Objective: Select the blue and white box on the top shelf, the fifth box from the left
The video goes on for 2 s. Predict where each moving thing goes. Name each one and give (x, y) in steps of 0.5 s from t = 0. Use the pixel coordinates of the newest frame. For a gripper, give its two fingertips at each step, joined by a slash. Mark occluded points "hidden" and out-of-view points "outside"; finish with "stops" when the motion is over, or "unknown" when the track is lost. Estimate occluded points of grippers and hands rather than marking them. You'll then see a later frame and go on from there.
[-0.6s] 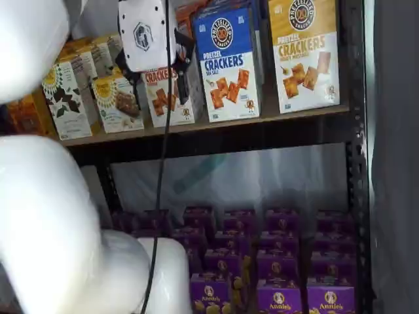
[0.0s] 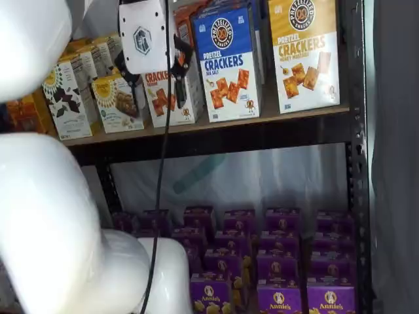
white gripper with black fingers: (138, 111)/(181, 107) (145, 94)/(185, 88) (157, 69)/(195, 62) (168, 53)/(205, 44) (175, 44)/(214, 36)

